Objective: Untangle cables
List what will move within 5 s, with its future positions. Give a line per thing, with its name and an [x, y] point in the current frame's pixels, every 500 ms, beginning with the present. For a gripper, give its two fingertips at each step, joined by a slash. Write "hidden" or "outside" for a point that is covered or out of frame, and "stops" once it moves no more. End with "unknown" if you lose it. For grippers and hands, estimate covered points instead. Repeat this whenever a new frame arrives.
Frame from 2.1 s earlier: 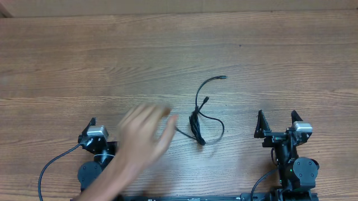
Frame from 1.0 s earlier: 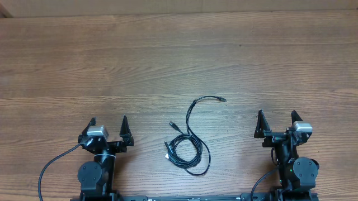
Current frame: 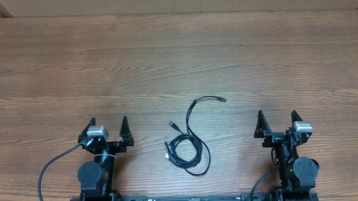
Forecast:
robot's left gripper: [95, 119]/[124, 117] [95, 119]/[124, 117] [95, 119]/[124, 117] [93, 119]/[122, 116] [101, 115]/[130, 117] [106, 125]/[135, 130] [122, 124]/[146, 129] [119, 105]/[145, 108] [125, 99]/[149, 97] [145, 111]/[162, 114] [165, 121]/[178, 127]

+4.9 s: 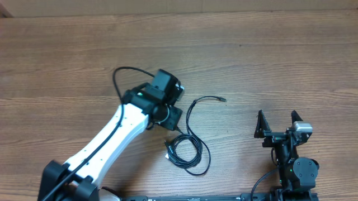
black cable bundle: [189, 146] [189, 146] [189, 146] [184, 112] [182, 113] stops
robot's left gripper: [164, 117]/[177, 122] [171, 132]/[185, 140] [175, 144]/[176, 145] [176, 111]/[176, 111] [173, 109]/[173, 109] stops

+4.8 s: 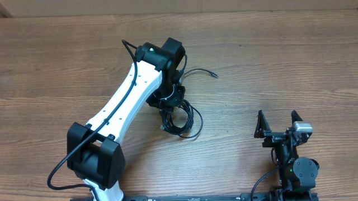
black cable bundle: [181, 114] [181, 114] [181, 114] [182, 113] [182, 112] [182, 112] [181, 113] [177, 121] [178, 118] [180, 119] [180, 122]
robot's left gripper: [172, 110]/[172, 110] [172, 110]/[172, 110] [172, 110]/[173, 110] [173, 110]/[173, 110] [173, 109]/[173, 109] [173, 109]/[173, 109] [173, 110]/[173, 110] [171, 118]/[172, 118] [171, 114]/[171, 114] [173, 115]/[174, 115] [175, 120]/[175, 120]
robot's right gripper: [262, 112]/[292, 112] [262, 112]/[292, 112] [262, 112]/[292, 112] [262, 112]/[292, 112] [262, 112]/[292, 112] [262, 112]/[292, 112] [262, 112]/[292, 112] [262, 112]/[292, 112] [262, 112]/[292, 112] [254, 114]/[272, 113] [251, 119]/[258, 112]

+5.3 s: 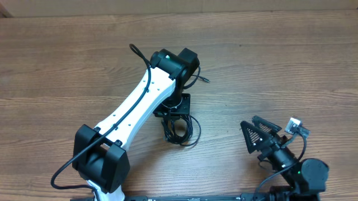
black cable bundle: [180, 124] [183, 120] [191, 115] [199, 113] [211, 114] [221, 112] [232, 112] [226, 117] [219, 120] [215, 112] [197, 108]
robot's left gripper: [174, 120]/[174, 120] [176, 116]/[176, 116] [183, 114]/[183, 114] [194, 111]/[194, 111] [198, 109]/[199, 109] [209, 110]/[209, 110] [222, 105]/[222, 106] [205, 101]/[206, 101] [160, 93]/[173, 89] [129, 79]/[144, 73] [135, 110]/[162, 100]
robot's right gripper: [243, 122]/[255, 117] [230, 135]/[238, 135] [232, 131]/[239, 138] [234, 134]/[244, 147] [231, 136]/[237, 147] [236, 128]/[241, 136] [240, 119]/[242, 122] [234, 120]/[234, 120] [232, 125]/[232, 125] [224, 112]/[224, 112] [213, 103]/[213, 103]

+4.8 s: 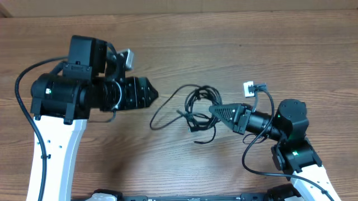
black cable bundle: [197, 109] [197, 104] [195, 112] [191, 119] [196, 123] [199, 125] [199, 125] [199, 125] [198, 126] [196, 126] [194, 125]
robot's left gripper: [137, 99]/[157, 95] [152, 127]/[175, 104] [167, 128]/[168, 125] [127, 111]/[127, 111] [104, 114]/[105, 111] [108, 127]/[115, 97] [144, 129]/[159, 102] [172, 131]/[182, 118] [180, 101]/[180, 101] [157, 106]/[157, 105] [118, 121]/[121, 119]
robot's right gripper: [211, 108]/[211, 108] [210, 104]/[210, 104] [209, 106]/[209, 106] [209, 122]/[209, 122] [210, 122]/[210, 122] [210, 123]/[210, 123] [210, 122]/[210, 122] [210, 122]/[210, 122] [211, 128]/[211, 128] [216, 128]/[216, 128] [217, 126]/[218, 126]

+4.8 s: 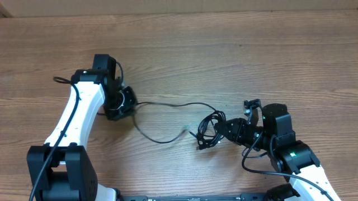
black cable bundle: [195, 127] [194, 123] [192, 123] [190, 127] [191, 128] [188, 132] [186, 133] [182, 126] [178, 114] [170, 109] [165, 110]
robot's left gripper: [132, 114]/[132, 113] [136, 121]/[157, 109] [167, 114]/[179, 116] [115, 136]/[142, 125] [131, 112]/[157, 106] [168, 108]/[183, 115] [190, 122]/[191, 123] [185, 115]/[185, 115] [162, 101]/[162, 101] [157, 99]/[158, 99] [161, 96]/[161, 96]
robot's right gripper: [217, 127]/[217, 127] [216, 125]/[216, 125] [207, 123]/[207, 123] [210, 124]/[210, 124] [211, 126]/[211, 126] [206, 129]/[206, 129] [203, 129]/[203, 128] [202, 126]/[202, 126] [205, 125]/[205, 125] [218, 133]/[221, 135] [209, 124]/[216, 128]

